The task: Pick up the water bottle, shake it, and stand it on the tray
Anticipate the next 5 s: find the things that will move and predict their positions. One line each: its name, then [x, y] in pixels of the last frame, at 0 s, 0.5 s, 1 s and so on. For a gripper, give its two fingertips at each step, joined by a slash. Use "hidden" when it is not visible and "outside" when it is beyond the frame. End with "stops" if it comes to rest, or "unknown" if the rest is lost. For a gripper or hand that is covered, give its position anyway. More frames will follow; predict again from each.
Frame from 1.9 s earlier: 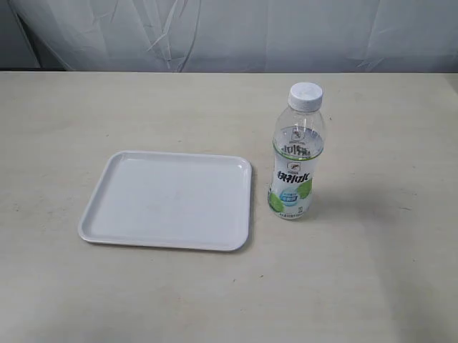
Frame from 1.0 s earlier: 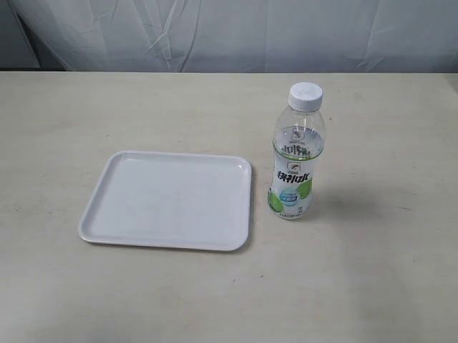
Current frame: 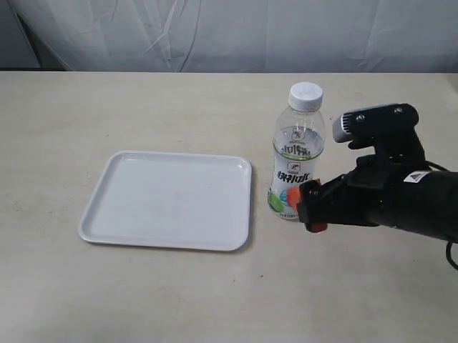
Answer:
clear water bottle with white cap: [296, 154] [296, 154] [290, 152] [292, 152] [292, 151] [259, 150] [247, 134] [264, 107] [254, 108] [253, 117] [216, 115]
robot's right gripper: [292, 197]/[349, 179] [288, 207]/[350, 188] [271, 174]/[309, 160] [259, 177]/[308, 162] [267, 165]/[305, 154] [259, 170]/[297, 159] [228, 152]/[272, 135] [240, 137]/[286, 117] [206, 129]/[255, 112] [245, 133]/[293, 116] [198, 155]/[242, 131]

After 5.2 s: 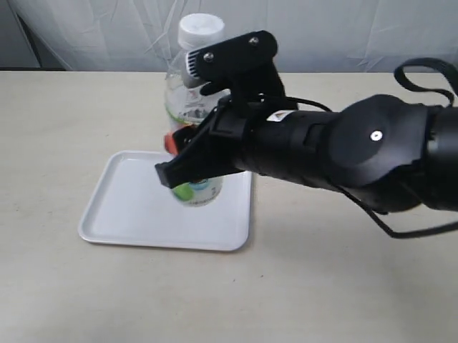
clear water bottle with white cap: [197, 113] [150, 173] [144, 142] [134, 121] [132, 127] [156, 127] [165, 149] [159, 139] stops
robot's right gripper: [171, 144]/[213, 121] [129, 195]/[167, 171] [90, 141]/[132, 121] [108, 148]/[148, 126] [85, 160]/[131, 132] [146, 161]/[182, 141] [147, 171]/[177, 145] [137, 168]/[189, 134] [180, 195]/[233, 158] [259, 188]/[260, 188] [359, 208]/[359, 208]

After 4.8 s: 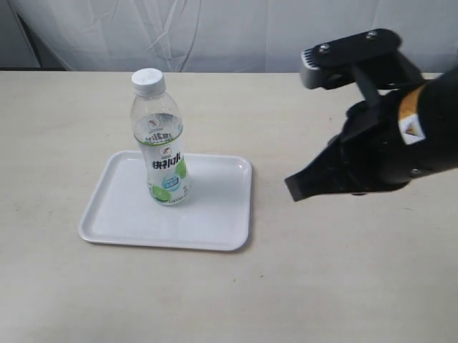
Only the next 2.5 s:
robot's right gripper: [325, 172]/[325, 172] [384, 211]/[384, 211] outside outside stops

